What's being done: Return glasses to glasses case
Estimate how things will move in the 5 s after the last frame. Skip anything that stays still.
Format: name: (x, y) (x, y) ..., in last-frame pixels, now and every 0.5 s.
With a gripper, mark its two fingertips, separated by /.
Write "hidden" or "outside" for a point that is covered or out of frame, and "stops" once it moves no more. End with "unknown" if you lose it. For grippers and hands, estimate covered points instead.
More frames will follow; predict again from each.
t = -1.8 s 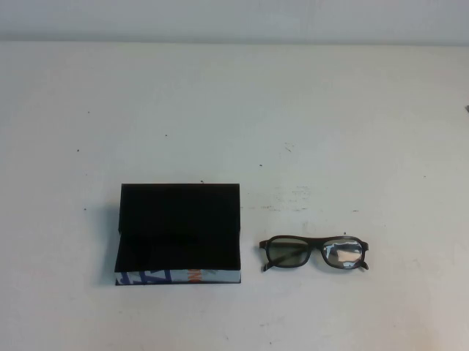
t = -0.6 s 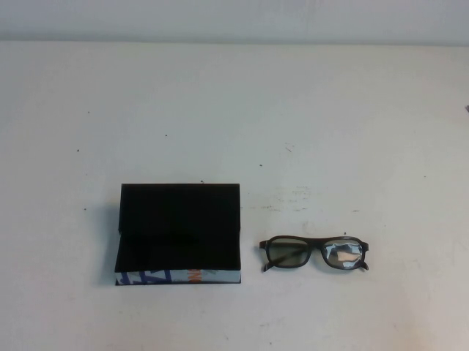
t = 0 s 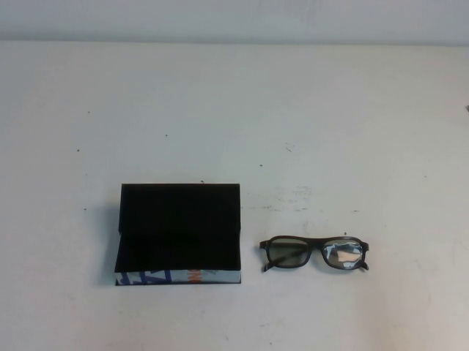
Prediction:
black-framed glasses: (314, 253) (314, 253) (314, 253) (314, 253) (314, 253) (314, 253) (315, 253) (316, 251) (304, 243) (214, 246) (182, 256)
robot's right gripper: outside outside (395, 276)/(395, 276) (346, 258)/(349, 238) (328, 261)/(327, 233) (319, 259)/(317, 233) (315, 260)/(312, 234) (314, 256)/(313, 244) (311, 245)/(310, 240) (208, 243)/(208, 238) (178, 255)/(177, 250)

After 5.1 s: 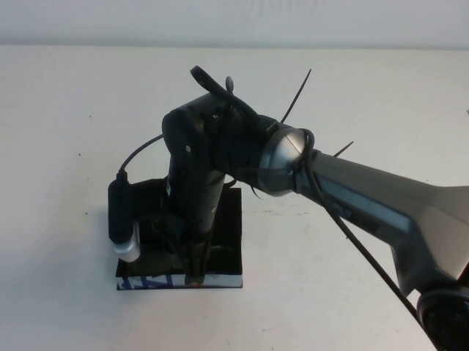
robot's left gripper: outside outside outside outside outside outside outside (124, 306)/(124, 306) (163, 287)/(163, 287) (168, 290)/(168, 290) (168, 287)/(168, 287)
robot's right gripper: (178, 257)/(178, 253) (181, 261)/(181, 257) (183, 263)/(182, 258) (185, 248)/(184, 233) (208, 197)/(208, 196) (200, 202)/(200, 202) (226, 173)/(226, 173) (222, 173)/(222, 173) (216, 153)/(216, 153) (201, 157)/(202, 157) (194, 178)/(194, 178)

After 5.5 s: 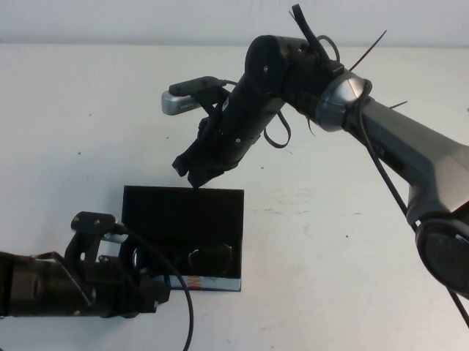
black glasses case with patterned edge: (181, 238) (177, 252) stops
robot's left gripper: (168, 288)/(168, 288) (167, 287)/(167, 287) (162, 277)/(162, 277) (151, 244)/(151, 244) (25, 216)/(25, 216) outside outside outside outside outside outside
robot's right gripper: (194, 183)/(194, 183) (157, 242)/(157, 242) (173, 263)/(173, 263) (186, 219)/(186, 219) (289, 187)/(289, 187) outside outside outside outside outside outside

